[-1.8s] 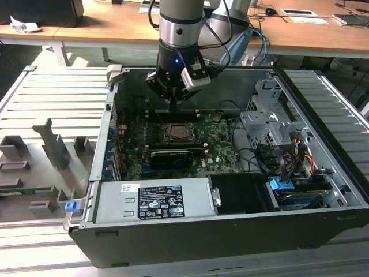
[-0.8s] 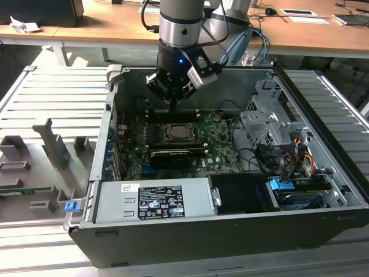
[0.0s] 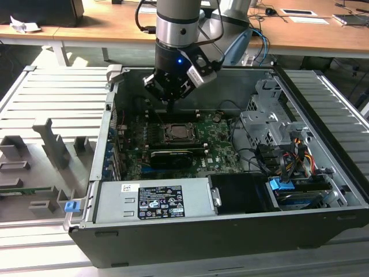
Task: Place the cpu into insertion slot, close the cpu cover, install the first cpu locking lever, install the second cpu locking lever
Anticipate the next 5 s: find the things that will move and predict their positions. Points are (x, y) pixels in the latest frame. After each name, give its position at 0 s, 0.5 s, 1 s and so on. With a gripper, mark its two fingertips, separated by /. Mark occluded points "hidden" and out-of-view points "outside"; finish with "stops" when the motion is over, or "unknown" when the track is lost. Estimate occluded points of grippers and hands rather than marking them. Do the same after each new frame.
gripper: (169, 113)/(169, 113) (169, 113)/(168, 113) (168, 114)/(168, 114) (165, 113)/(165, 114) (160, 114)/(160, 114) (160, 114)/(160, 114) (160, 115)/(160, 115) (159, 116)/(159, 116) (159, 116)/(159, 116) (158, 116)/(157, 116) (154, 116)/(153, 116)

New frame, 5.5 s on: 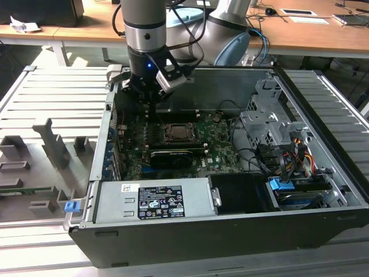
metal CPU locking lever: (158, 116) (158, 116) (158, 116) (158, 116) (158, 116) (159, 116) (161, 115) (165, 116) (170, 117) (175, 119) (176, 119)
gripper: (153, 116)/(152, 116) (151, 116)/(151, 116) (149, 115)/(149, 115) (148, 114)/(148, 114) (148, 113)/(148, 113) (150, 113)/(150, 113) (156, 113)/(155, 113) (162, 114)/(162, 114) (171, 114)/(171, 114) (176, 114)/(176, 114) (177, 115)/(177, 115)

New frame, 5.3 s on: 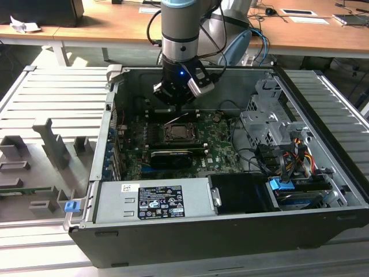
gripper: (177, 116)/(177, 116) (178, 116)/(178, 116) (180, 117)/(180, 117) (183, 119)/(182, 119) (183, 121)/(183, 121) stops

